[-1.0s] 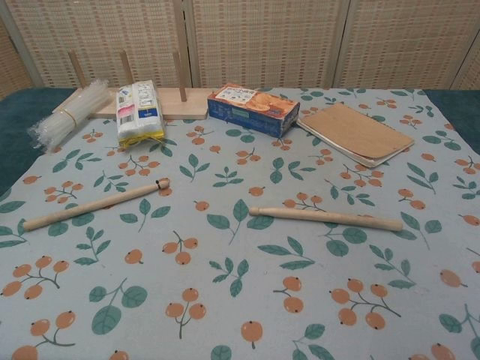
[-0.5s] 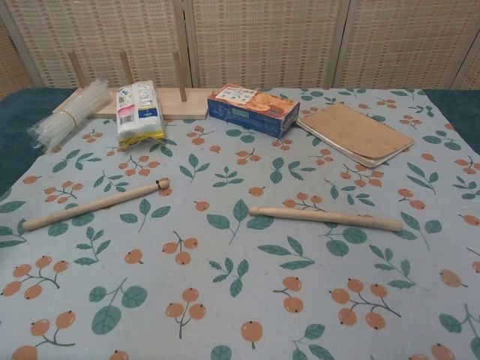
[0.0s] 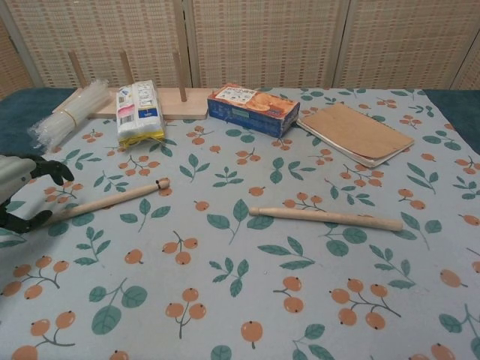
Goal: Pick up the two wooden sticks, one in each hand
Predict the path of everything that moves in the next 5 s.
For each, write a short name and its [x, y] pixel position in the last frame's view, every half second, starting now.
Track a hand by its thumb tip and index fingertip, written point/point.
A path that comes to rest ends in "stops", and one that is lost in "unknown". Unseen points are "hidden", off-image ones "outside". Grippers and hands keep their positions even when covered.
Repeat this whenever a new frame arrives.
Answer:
wooden drumstick with black band: [96, 205] [96, 205] [98, 206] [96, 204] [97, 193] [86, 162] [55, 148] [44, 142] [38, 136] [35, 134] [32, 136]
left robot hand: [50, 214]/[73, 179] [62, 222]/[78, 197] [64, 222]/[71, 206] [63, 219]/[68, 207] [66, 208]/[71, 194] [52, 185]/[56, 170] [16, 172]/[19, 157] [5, 165]/[9, 150] [0, 159]/[0, 144] stops
right robot hand: outside outside outside outside outside [470, 172]/[449, 122] [402, 216]/[366, 180] [379, 230]/[350, 203] [369, 238]/[348, 219] [373, 242]/[358, 225] [371, 237]/[356, 221]

